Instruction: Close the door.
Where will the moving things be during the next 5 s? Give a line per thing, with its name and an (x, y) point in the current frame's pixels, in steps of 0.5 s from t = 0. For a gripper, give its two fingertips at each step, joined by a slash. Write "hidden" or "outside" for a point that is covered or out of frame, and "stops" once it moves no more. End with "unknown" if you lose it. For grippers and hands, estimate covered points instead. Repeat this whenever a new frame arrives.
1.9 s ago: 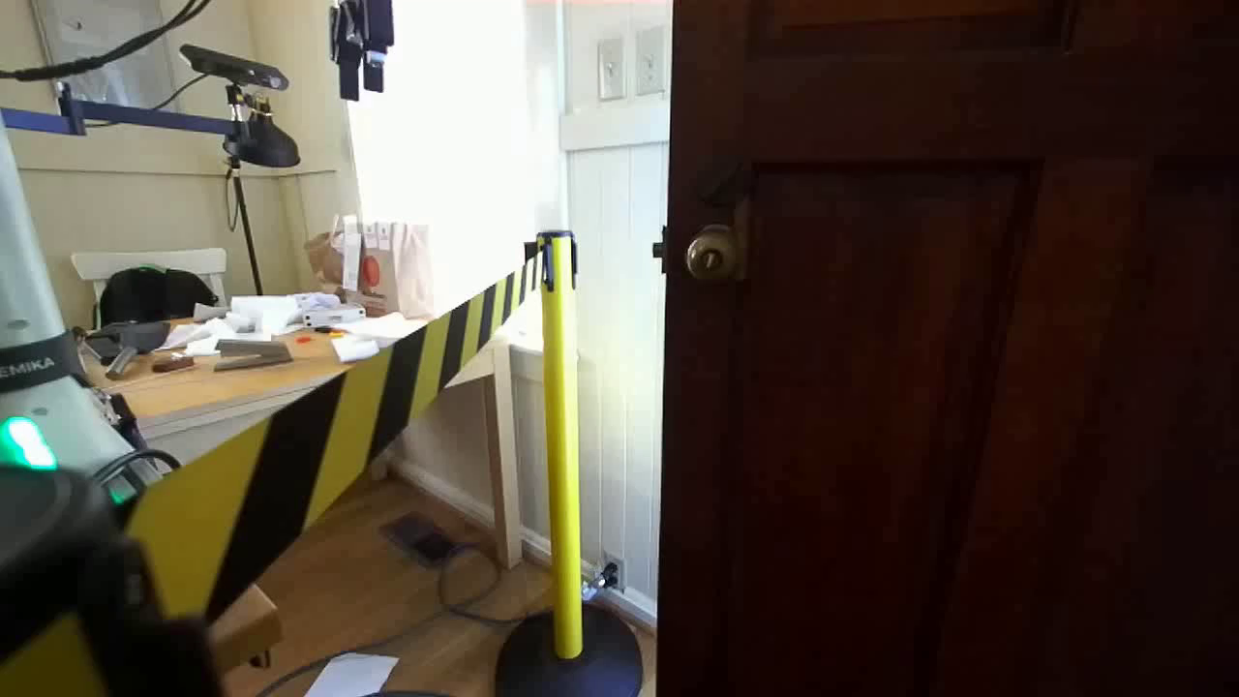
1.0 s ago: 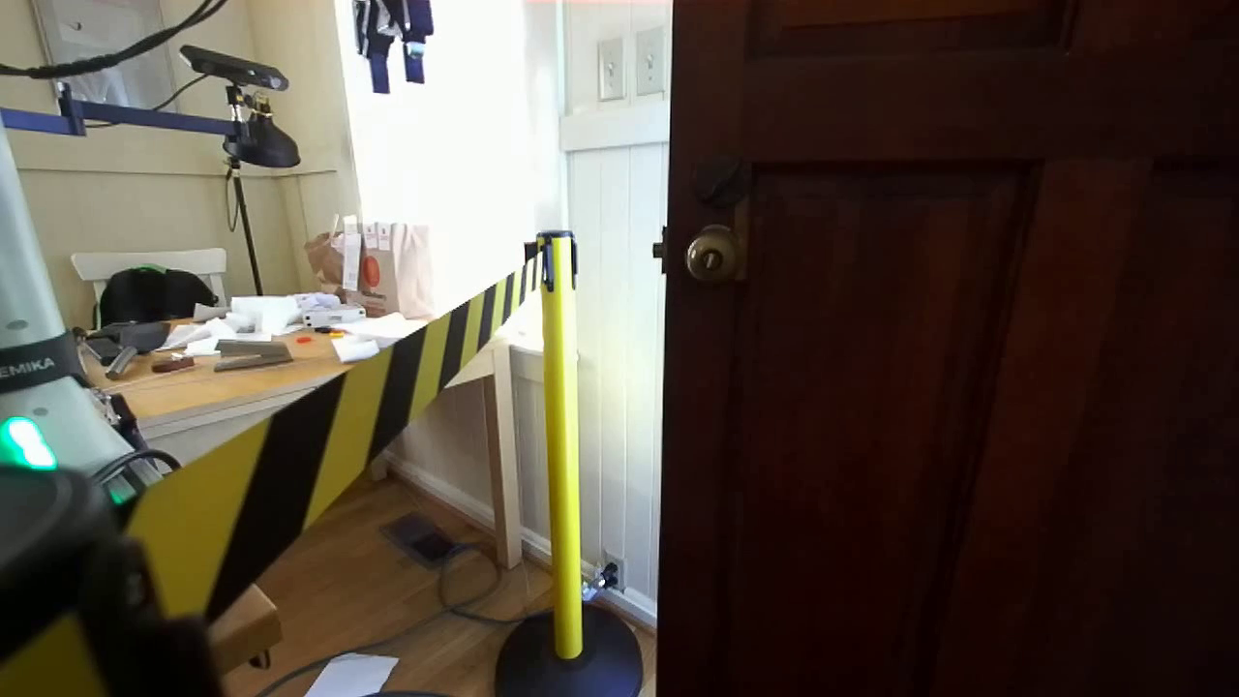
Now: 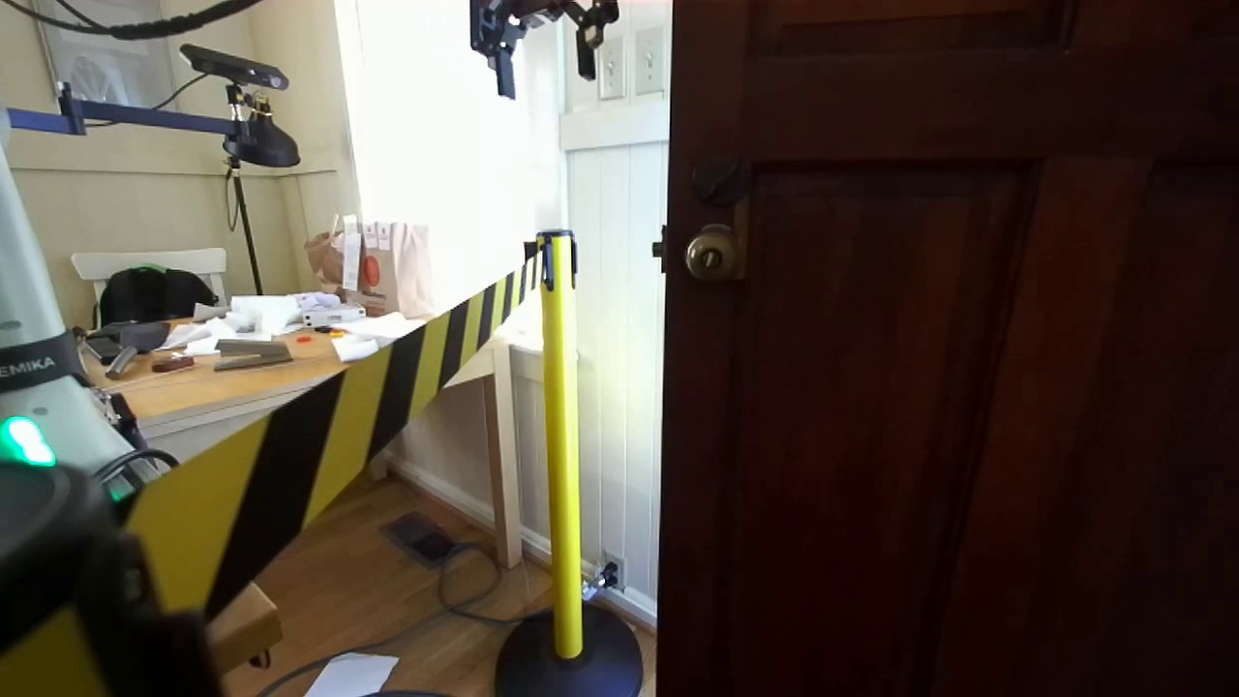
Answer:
dark wooden door: (951, 348) (951, 348) (951, 348) (951, 348) (956, 348) (960, 348) (965, 348) (971, 348) (978, 348) stops
gripper: (582, 84)/(509, 101) (609, 98)/(551, 114) (691, 67)/(671, 76) (712, 68)/(711, 69) (701, 73)/(700, 73) (706, 92)/(705, 92) (722, 114)/(722, 114) (747, 139)/(746, 139) (739, 129)/(739, 129) (737, 127)/(737, 128) (729, 133)/(728, 133)

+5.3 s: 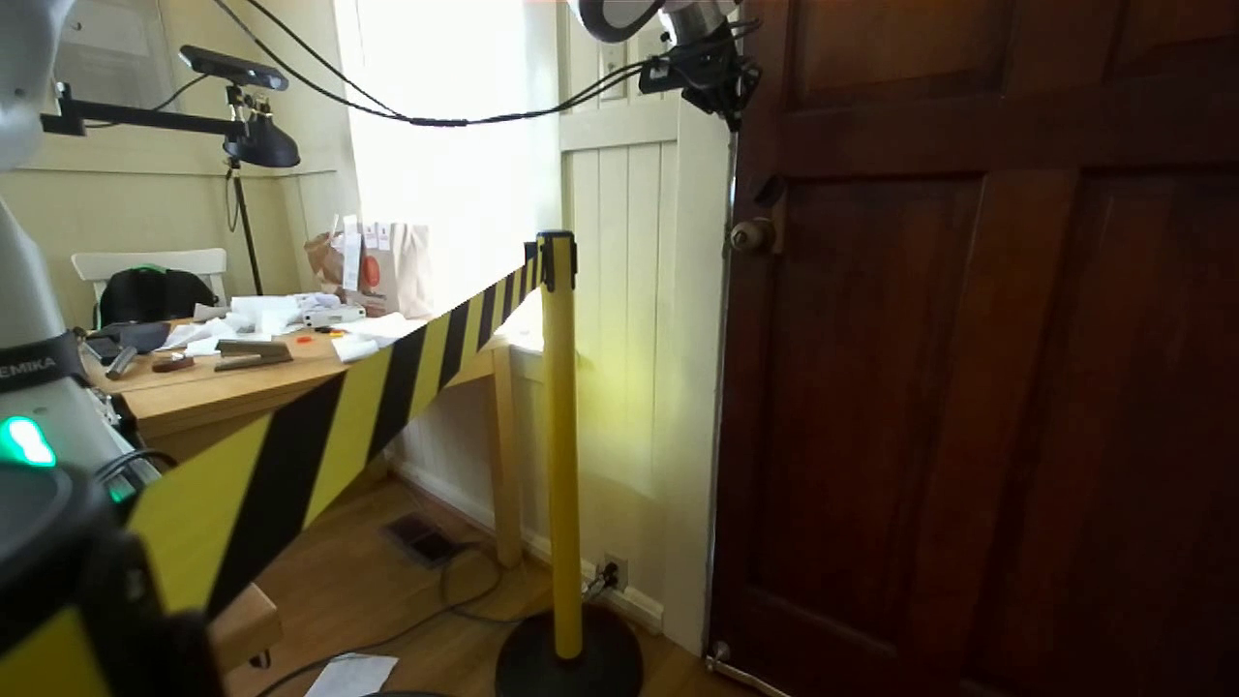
gripper: (736, 126)/(736, 126) (754, 121)/(754, 121) (760, 122)/(759, 122) (761, 123)/(760, 123) (762, 123)/(762, 123) (763, 123)/(763, 123) (764, 123)/(764, 124) (759, 140)/(759, 140) (758, 119)/(748, 119) (733, 68)/(696, 71) (692, 49)/(647, 62)

